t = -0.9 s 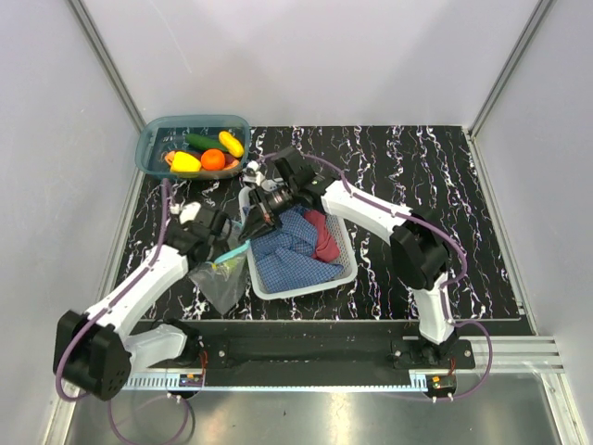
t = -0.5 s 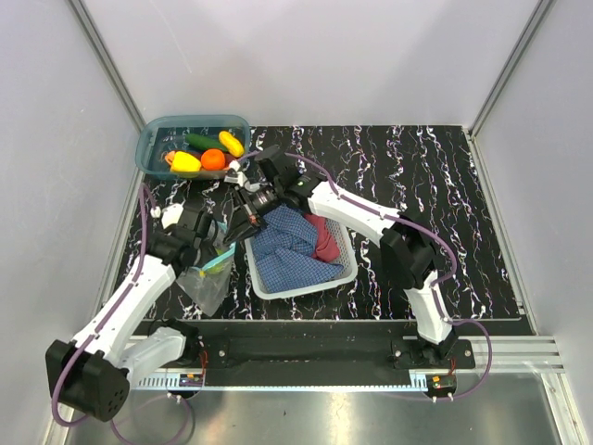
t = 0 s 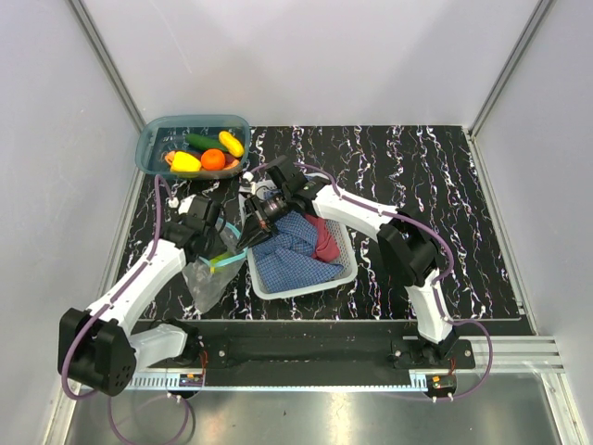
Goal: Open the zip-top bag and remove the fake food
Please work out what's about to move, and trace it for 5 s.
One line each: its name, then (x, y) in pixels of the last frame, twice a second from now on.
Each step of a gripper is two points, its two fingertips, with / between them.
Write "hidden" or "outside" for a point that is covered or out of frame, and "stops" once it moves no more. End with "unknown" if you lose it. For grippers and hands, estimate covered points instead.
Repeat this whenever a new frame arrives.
clear zip-top bag with blue seal: (213, 267) (213, 262) (213, 256) (213, 254) (215, 255) (221, 263) (221, 262) (221, 262) (221, 244) (221, 253) (218, 266)
green fake fruit: (219, 257) (221, 258) (220, 255) hidden hidden (222, 262) (223, 262) (223, 262) (225, 255) (229, 257) (225, 227)
robot's left gripper: (211, 255)/(219, 251) (209, 259)/(229, 250) (205, 256)/(231, 246) (208, 248)/(225, 242) (204, 252)/(222, 245) (211, 262)/(230, 257) (208, 262)/(232, 254) (212, 262)/(227, 257) (218, 249)/(233, 245) (218, 259)/(233, 255) (211, 226)/(227, 223)
robot's right gripper: (238, 250)/(238, 250) (242, 248)/(242, 248) (243, 246)/(243, 246) (243, 246)/(243, 246) (242, 234)/(242, 234) (242, 228)/(242, 228) (244, 233)/(244, 233) (244, 235)/(244, 235) (241, 238)/(241, 238) (232, 221)/(232, 221) (238, 240)/(238, 240)

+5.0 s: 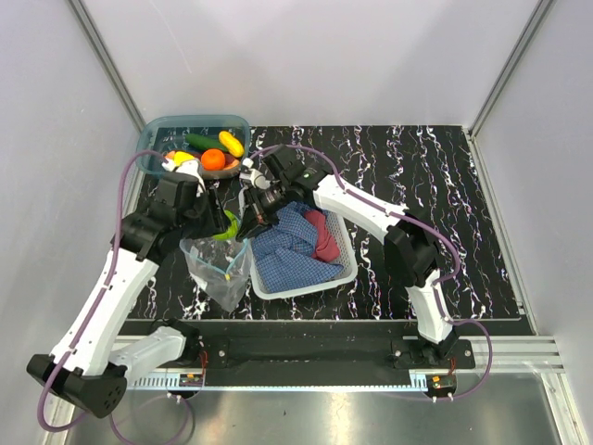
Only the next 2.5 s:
clear zip-top bag with blue seal: (218, 267) (215, 257) (214, 256) (214, 254) (209, 246) (199, 226)
green fake fruit: (225, 225) (208, 173) (215, 134) (232, 139) (234, 146) (234, 146)
robot's left gripper: (211, 224)/(227, 221) (189, 163)/(204, 154) (206, 130)/(213, 118) (214, 136)/(225, 112) (224, 130)/(239, 104) (196, 160)/(211, 142)
robot's right gripper: (238, 240)/(238, 240) (235, 237)/(235, 237) (236, 239)/(236, 239) (234, 237)/(234, 237) (228, 227)/(228, 227) (197, 207)/(219, 215)

